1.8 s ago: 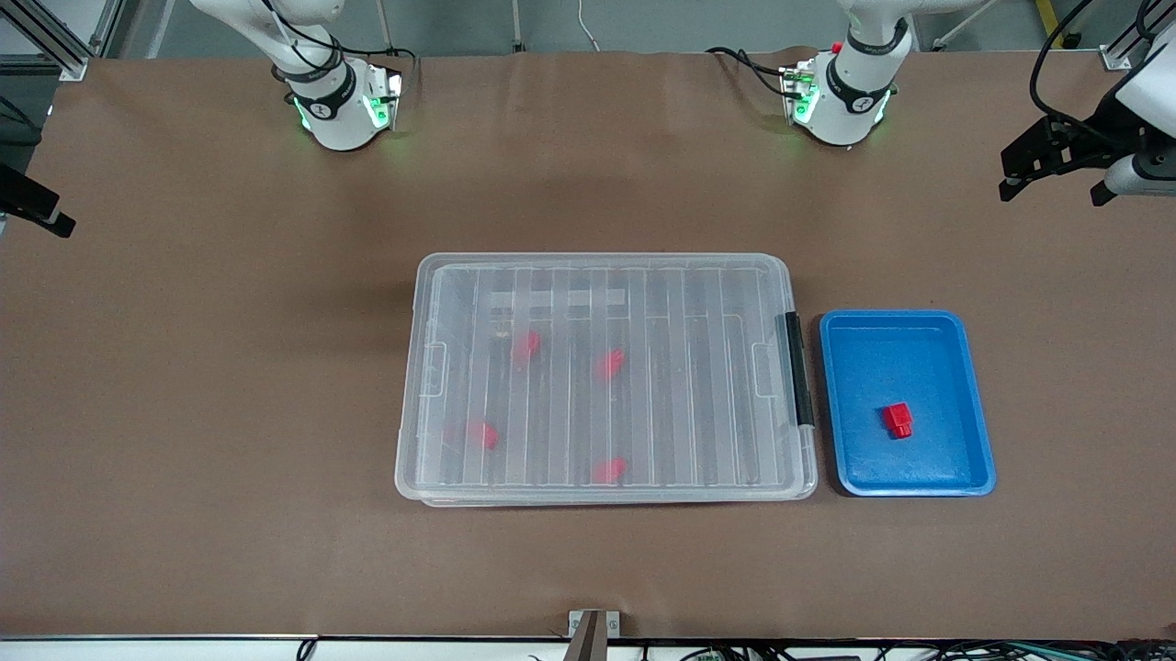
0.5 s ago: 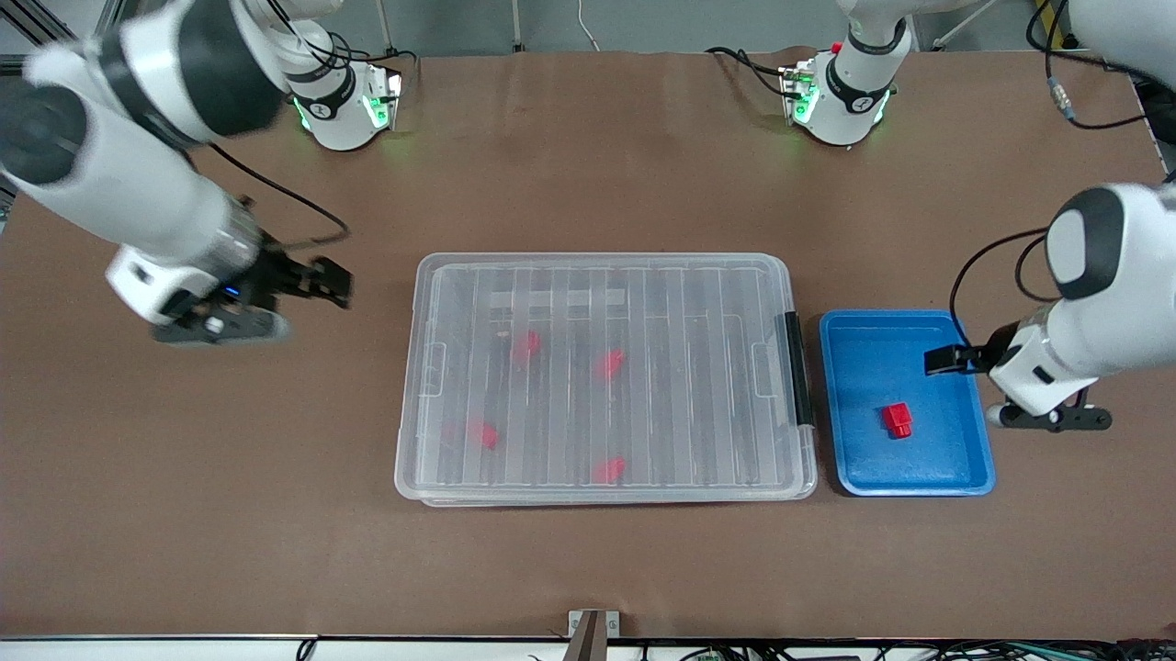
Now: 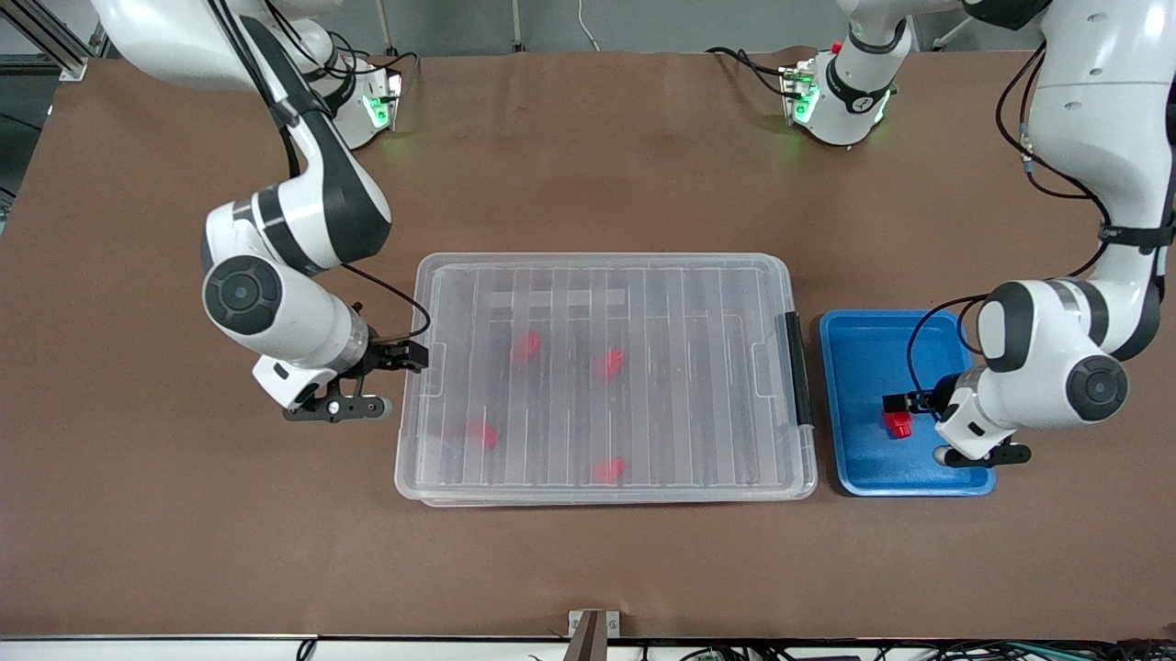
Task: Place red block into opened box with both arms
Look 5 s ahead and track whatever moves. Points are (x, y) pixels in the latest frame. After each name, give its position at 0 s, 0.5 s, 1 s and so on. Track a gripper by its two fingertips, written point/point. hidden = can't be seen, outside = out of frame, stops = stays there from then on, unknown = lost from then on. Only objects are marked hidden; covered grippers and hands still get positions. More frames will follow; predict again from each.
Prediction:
clear plastic lid: (605, 378) (605, 378) (596, 378) (580, 378) (533, 380) (489, 382) stops
red block: (899, 420) (899, 424) (900, 429) (905, 403) (829, 376) (753, 356) hidden hidden hidden hidden (704, 364)
robot's left gripper: (887, 405)/(936, 402) (872, 418)/(909, 415) (886, 425)/(903, 424) (891, 396)/(913, 396) (815, 364)/(837, 366) (742, 344)/(763, 347) (713, 358)/(733, 359) (698, 362)/(717, 362) (689, 363)/(712, 363) (687, 370)/(736, 369) (713, 358)/(770, 355)
robot's right gripper: (359, 370)/(417, 366) (367, 382)/(424, 377) (355, 392)/(413, 386) (341, 397)/(399, 389) (292, 406)/(351, 396) (247, 412)/(307, 400) (240, 401)/(303, 397) (109, 314)/(184, 323) outside/(68, 237) outside/(63, 232) outside/(61, 232)

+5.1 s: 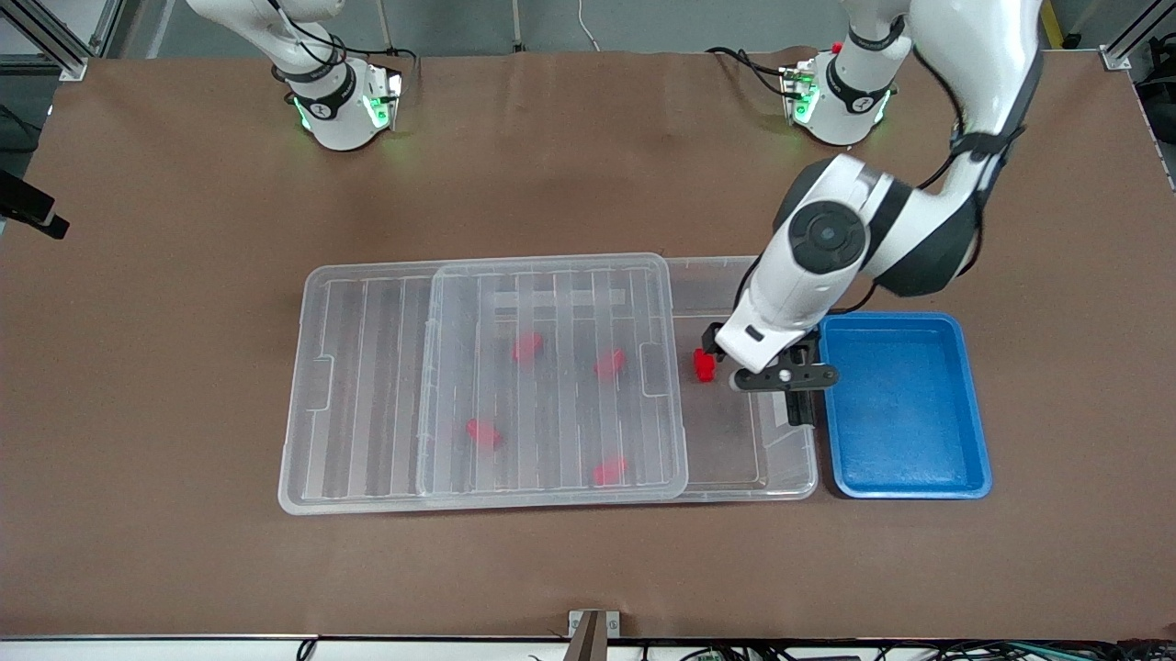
clear plastic lid: (485, 382) (485, 382) (485, 382) (487, 382) (501, 382) (536, 379) (573, 376) stops
robot's left gripper: (721, 355)/(780, 353) (855, 338)/(931, 338) (967, 285)/(1054, 287) (995, 219)/(1082, 221) (990, 197)/(1076, 200) (990, 197)/(1076, 200) (991, 199)/(1077, 202) stops
robot's right gripper: outside/(63, 232) (2, 238)/(77, 245) (154, 361)/(186, 357) (271, 383)/(272, 383) (310, 381)/(310, 381) (347, 375)/(347, 375) (383, 368)/(383, 368) (392, 370)/(392, 370) (386, 373)/(389, 371) (184, 365)/(235, 357) (26, 266)/(98, 270)

